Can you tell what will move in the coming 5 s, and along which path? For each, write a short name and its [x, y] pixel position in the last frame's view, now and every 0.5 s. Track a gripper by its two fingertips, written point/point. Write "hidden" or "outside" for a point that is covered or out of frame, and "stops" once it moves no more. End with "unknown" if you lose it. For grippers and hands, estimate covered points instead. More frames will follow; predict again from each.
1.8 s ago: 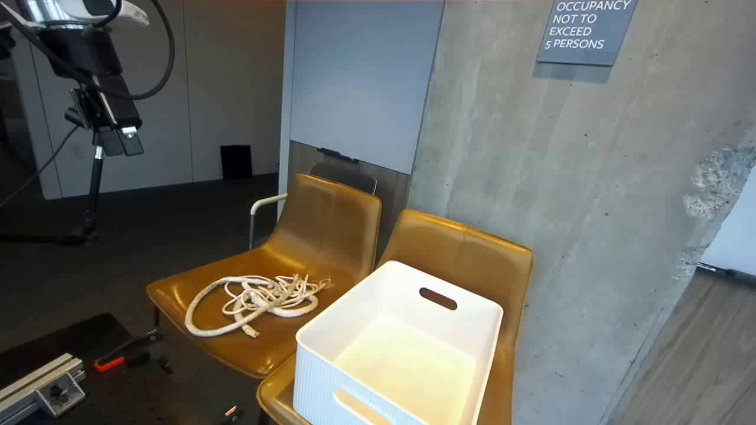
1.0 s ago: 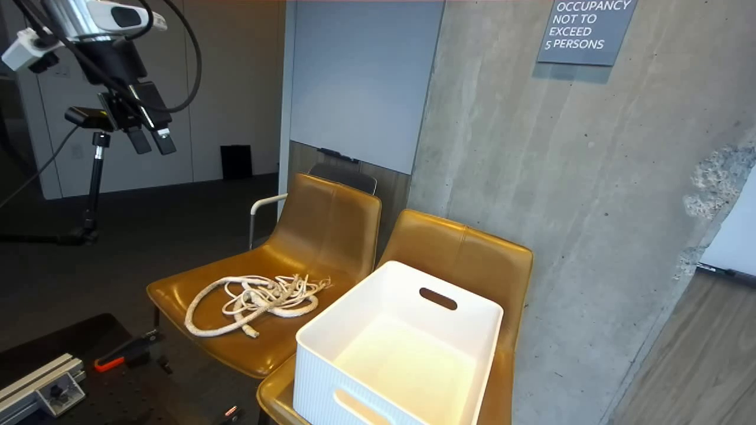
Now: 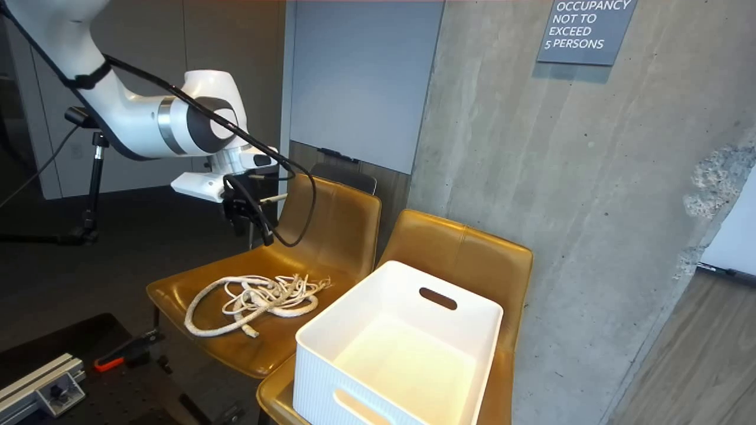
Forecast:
long thick white rope: [230, 309] [230, 309] [230, 309] [232, 308] [250, 288] [268, 268] [289, 243] [368, 188] [427, 135] [424, 189] [401, 280]
gripper: [269, 241]/[243, 233] [275, 286]/[250, 277] [278, 315]/[253, 304] [276, 315]/[263, 309] [268, 308]/[266, 307] [281, 277]/[278, 277] [322, 190]/[319, 190] [389, 101]/[386, 102] [459, 9]/[455, 13] [475, 88]/[470, 91] [444, 217]/[440, 218]

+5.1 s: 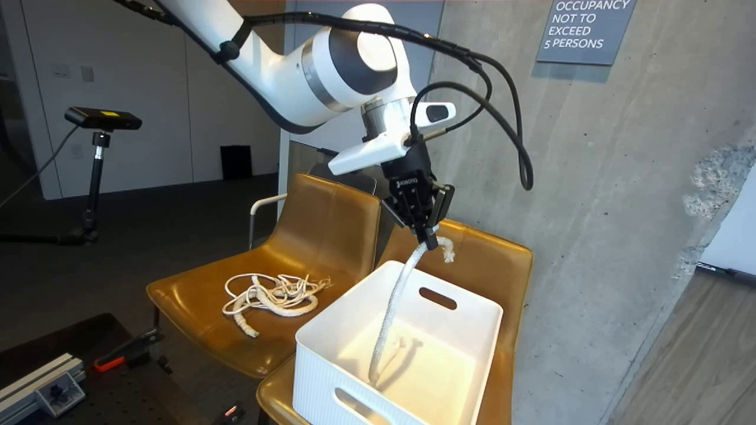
long thick white rope: [395, 305] [379, 331] [388, 365] [397, 380] stops
gripper: [434, 247]/[429, 247] [399, 285]/[394, 284] [398, 272]/[382, 270] [360, 239]/[327, 237] [277, 229]/[244, 227] [250, 251]/[214, 249] [248, 273]/[213, 273] [270, 274]/[236, 277] [279, 296]/[247, 297] [269, 304]/[237, 302] [259, 311]/[241, 309]

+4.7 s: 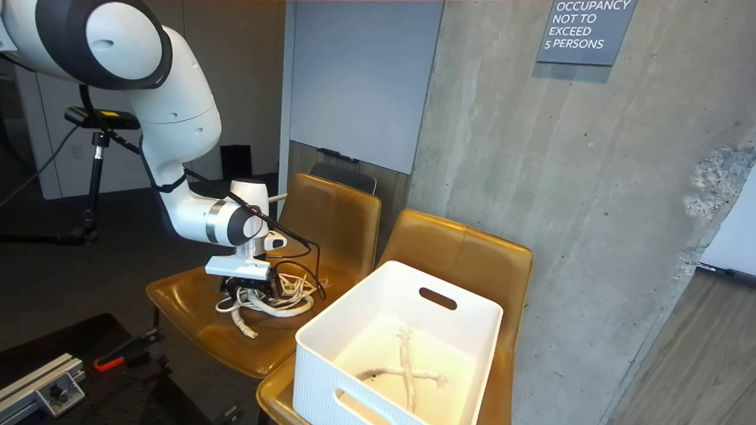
short thick white rope: [268, 311] [269, 306] [269, 301] [292, 265] [331, 208] [394, 173] [442, 151] [436, 214] [411, 321] [398, 372] [396, 377]
thin white rope: [272, 294] [273, 292] [275, 291] [292, 275] [319, 250] [372, 236] [403, 221] [406, 270] [391, 327] [384, 351] [385, 355]
gripper: [266, 307]/[237, 304] [256, 310]/[244, 308] [254, 298]/[254, 298] [279, 260]/[279, 260] [334, 195]/[334, 195] [401, 159]/[401, 159] [449, 134]/[449, 134] [447, 193]/[447, 193] [444, 252]/[426, 252] [415, 223]/[377, 224] [330, 212]/[293, 216]

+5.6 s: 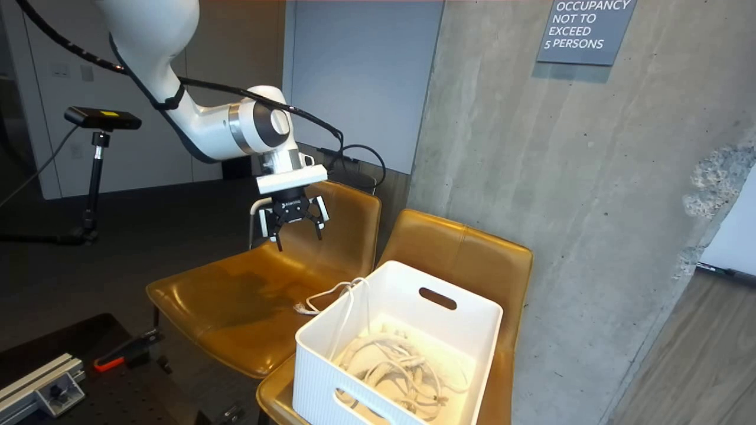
thin white rope: [385, 355] [385, 355] [385, 355] [385, 355] [385, 355] [385, 356] [386, 356] [388, 349] [391, 337] [395, 324] [409, 309]
gripper: [320, 238]/[284, 249] [343, 256]/[315, 274] [370, 266]/[348, 287] [369, 272]/[347, 294] [363, 274]/[340, 295] [365, 293]/[340, 314] [363, 294]/[347, 308] [349, 297]/[347, 299] [359, 282]/[358, 283] [401, 220]/[399, 220] [443, 194]/[441, 195]

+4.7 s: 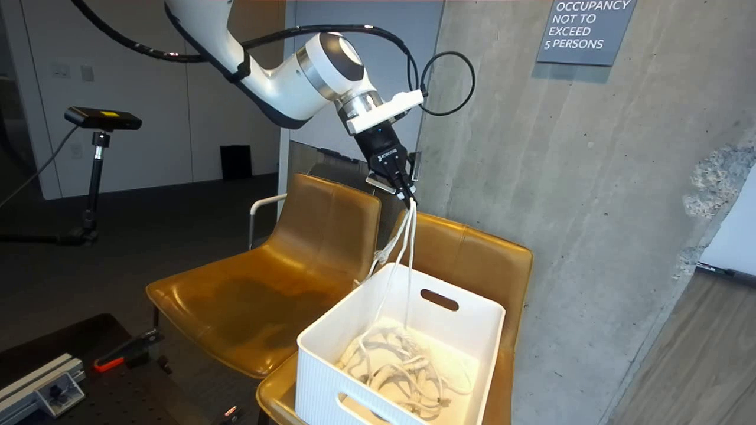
thin white rope: [396, 320] [416, 304] [438, 275] [461, 264] [454, 281] [434, 323] [418, 367] stops
gripper: [415, 206]/[413, 206] [459, 183]/[457, 184] [503, 117]/[501, 119] [521, 81]/[519, 83] [512, 105]/[510, 107] [473, 180]/[471, 181] [454, 201]/[430, 211] [435, 208]/[389, 222] [431, 213]/[385, 224] [443, 259]/[398, 262] [442, 309]/[398, 304]

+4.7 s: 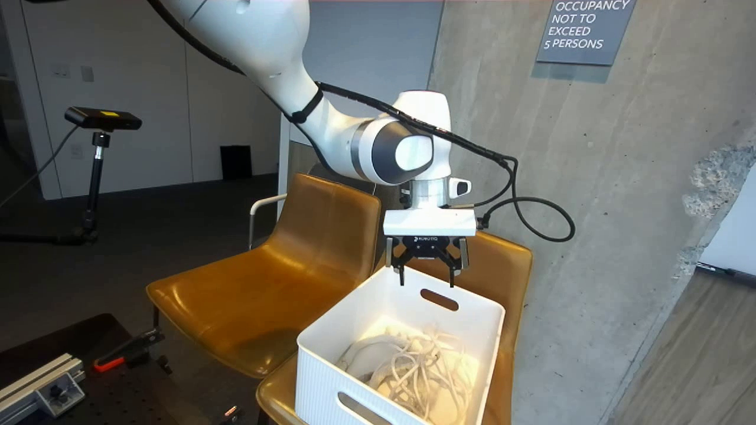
short thick white rope: [398, 380] [398, 380] [398, 380] [398, 380] [398, 380] [398, 380] [401, 379] [404, 379] [408, 378] [415, 374] [409, 385]
thin white rope: [415, 371] [415, 371] [415, 371] [415, 371] [415, 371] [415, 374] [415, 375] [416, 376] [417, 377] [414, 352] [401, 316]
gripper: [450, 283]/[405, 282] [430, 325]/[387, 318] [417, 354]/[376, 347] [411, 367]/[369, 368] [418, 380]/[376, 383] [415, 389]/[373, 391] [402, 400]/[381, 401] [393, 398]/[393, 398] [409, 369]/[409, 369] [417, 296]/[417, 296] [392, 209]/[392, 209]

